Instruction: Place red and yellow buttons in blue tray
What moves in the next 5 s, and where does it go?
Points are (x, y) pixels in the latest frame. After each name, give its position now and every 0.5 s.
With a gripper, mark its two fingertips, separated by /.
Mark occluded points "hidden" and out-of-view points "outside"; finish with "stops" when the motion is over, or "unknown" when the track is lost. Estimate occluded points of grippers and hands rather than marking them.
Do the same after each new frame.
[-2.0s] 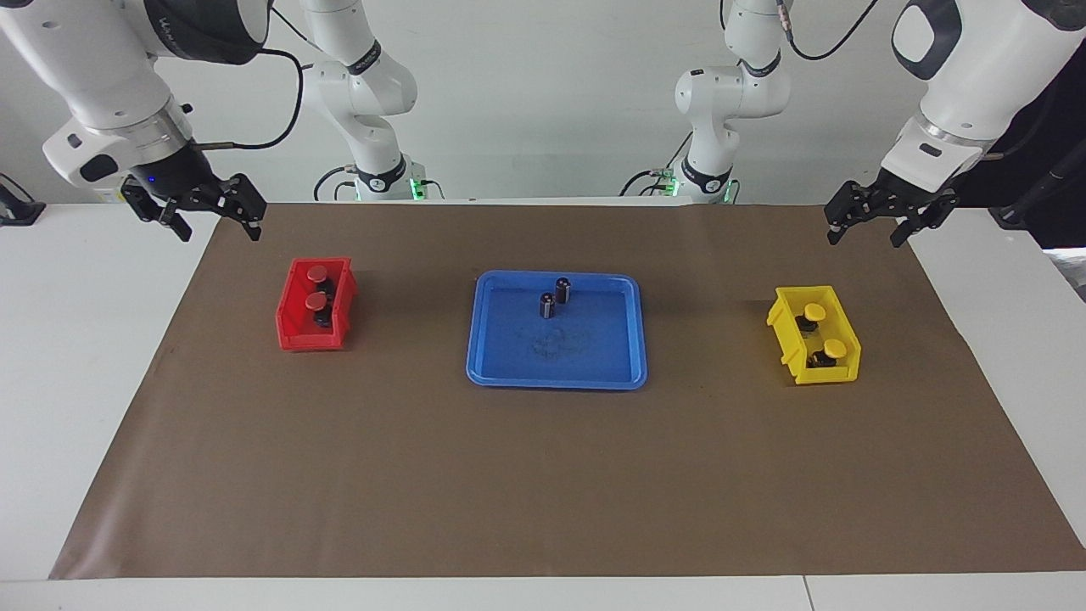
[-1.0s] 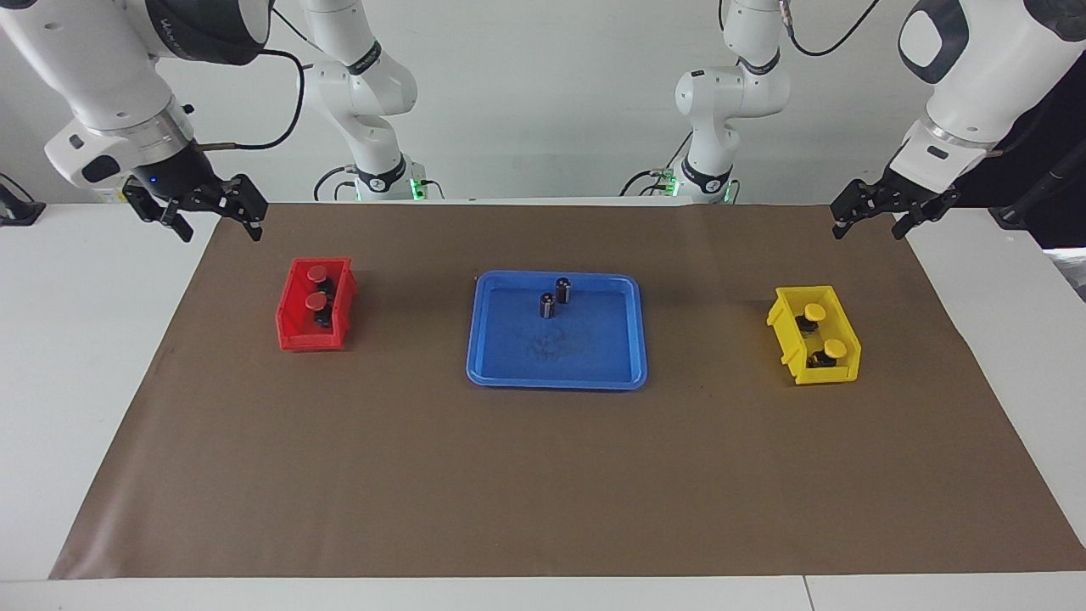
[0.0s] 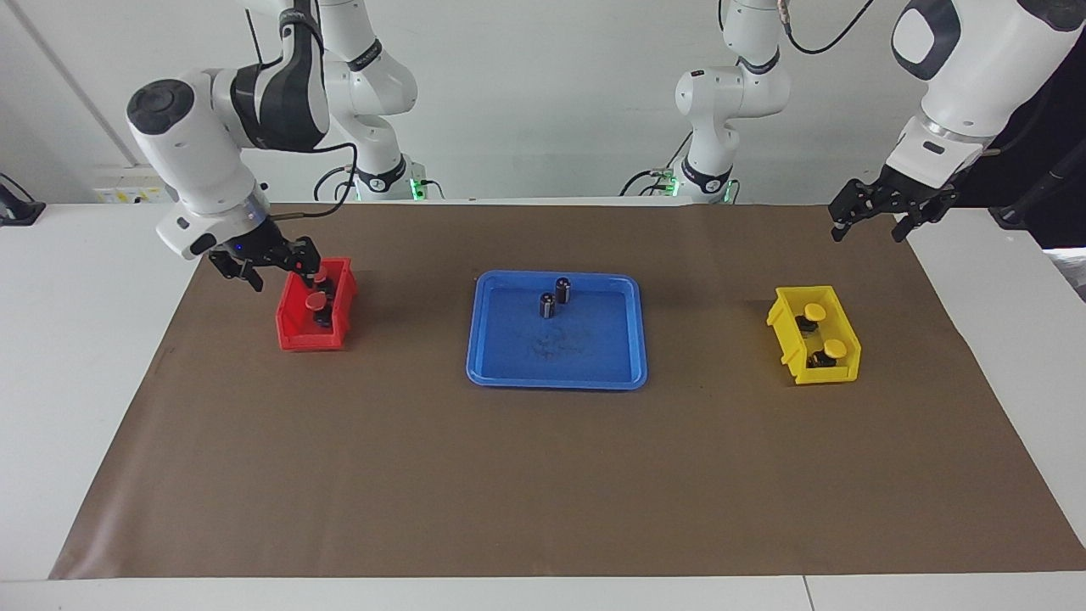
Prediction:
red push button: (319, 309) (319, 309) (319, 309) (319, 309) (319, 309) (319, 309) (319, 309) (319, 309) (317, 306) (301, 286) (416, 302)
robot's left gripper: (841, 237)/(897, 236) (844, 238)/(900, 237) (852, 238)/(908, 236) (850, 237)/(906, 236) (850, 237)/(906, 236) (850, 238)/(905, 236) (850, 237)/(906, 236) (850, 238)/(906, 236) (851, 239)/(907, 238) (834, 301)/(883, 298) (825, 346)/(860, 344)
robot's right gripper: (260, 287)/(308, 284) (292, 311)/(327, 309) (298, 307)/(331, 305) (294, 304)/(327, 302) (297, 304)/(329, 302) (299, 305)/(329, 303) (302, 305)/(329, 303) (303, 306)/(329, 304) (309, 306)/(330, 304) (284, 282)/(307, 279) (380, 291)/(404, 289)

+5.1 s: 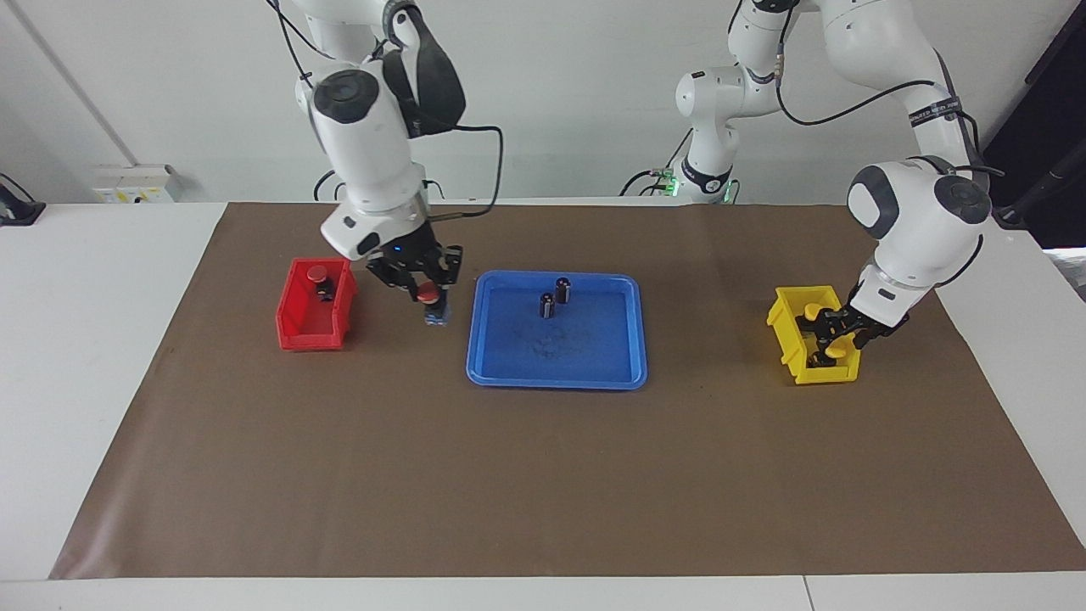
red push button: (431, 304) (523, 324) (536, 328) stops
yellow push button: (826, 355) (826, 355) (826, 355) (844, 338) (747, 330) (598, 332) (589, 348) stops
robot's left gripper: (824, 348)/(859, 345) (817, 350)/(850, 348) (823, 352)/(846, 351) (842, 334)/(864, 333) (731, 318)/(754, 315) (587, 330)/(608, 328) (578, 346)/(599, 344) (573, 343)/(596, 341) (570, 333)/(616, 329) (673, 302)/(726, 302) (820, 267)/(877, 273)
robot's right gripper: (406, 295)/(429, 294) (513, 320)/(534, 319) (528, 324)/(548, 324) (518, 328)/(551, 328) (398, 306)/(435, 306) (319, 279)/(354, 276) (298, 277)/(331, 273) (296, 279)/(327, 276) (303, 279)/(333, 276) (308, 279)/(332, 276) (304, 274)/(324, 271)

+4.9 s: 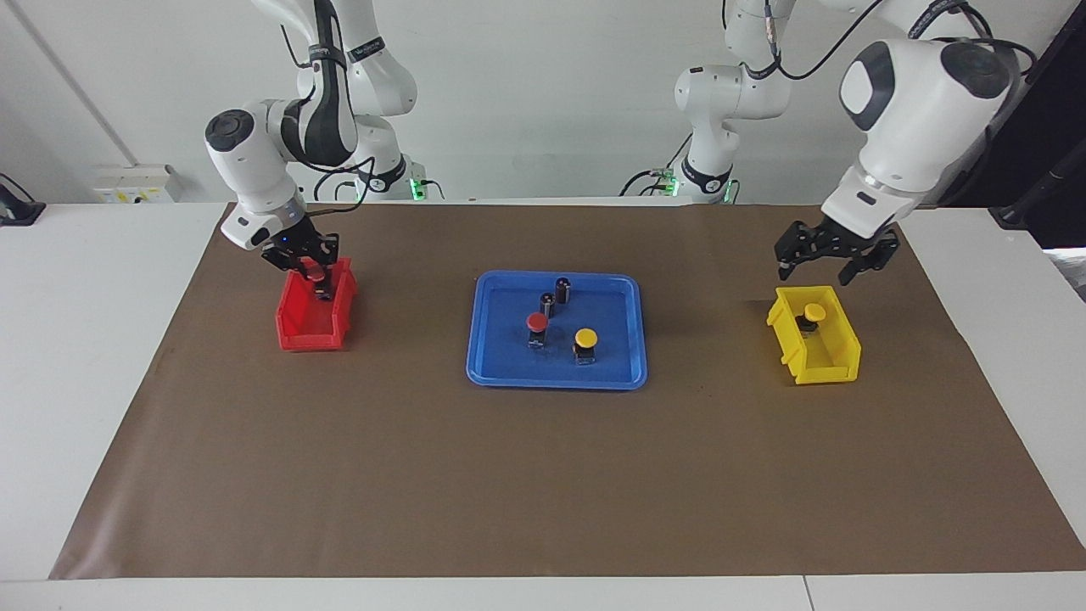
red push button: (319, 282) (382, 304) (444, 326) (484, 339) (493, 338) stops
yellow push button: (811, 317) (811, 317) (811, 317) (811, 317) (811, 317) (811, 317) (820, 314) (764, 311) (669, 321) (636, 339) (623, 347)
robot's left gripper: (788, 276)/(844, 280) (843, 267)/(900, 273) (820, 308)/(869, 311) (808, 316)/(844, 317) (804, 318)/(838, 319) (802, 316)/(831, 316) (810, 319)/(829, 318) (799, 295)/(821, 294) (637, 319)/(657, 316) (616, 340)/(634, 336) (615, 343)/(634, 339)
robot's right gripper: (308, 278)/(328, 275) (343, 267)/(366, 264) (466, 322)/(489, 320) (474, 334)/(495, 333) (481, 335)/(502, 333) (486, 334)/(508, 331) (451, 326)/(501, 322) (307, 296)/(366, 303) (216, 234)/(280, 238) (176, 220)/(240, 224) (196, 228)/(258, 230)

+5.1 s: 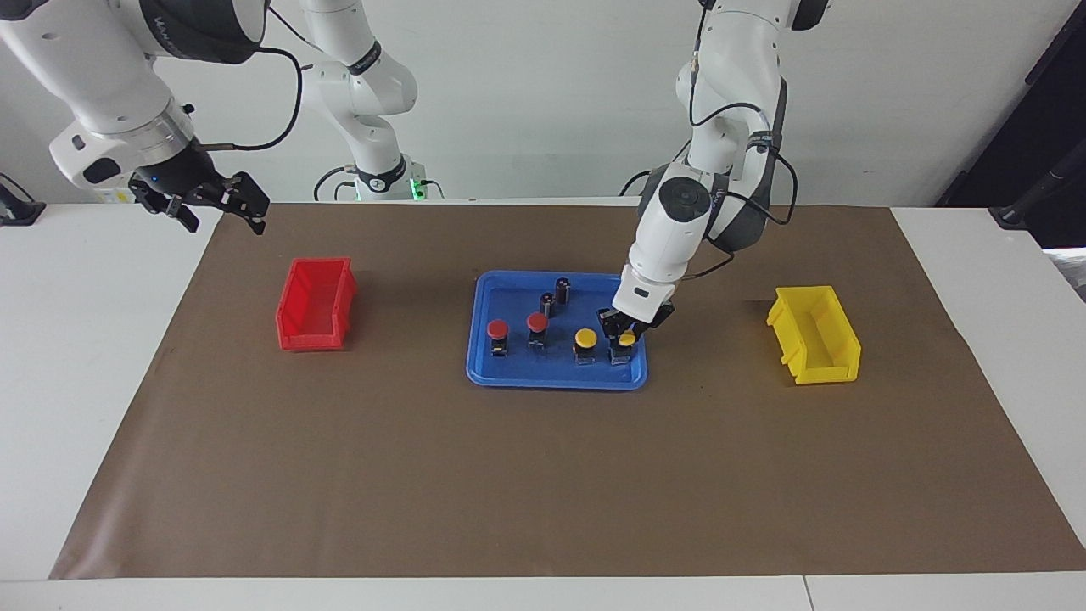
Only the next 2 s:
robot's left gripper: (614, 344)/(632, 340) (605, 342)/(641, 334) (657, 321)/(706, 313) (772, 281)/(826, 280) (810, 242)/(864, 241)

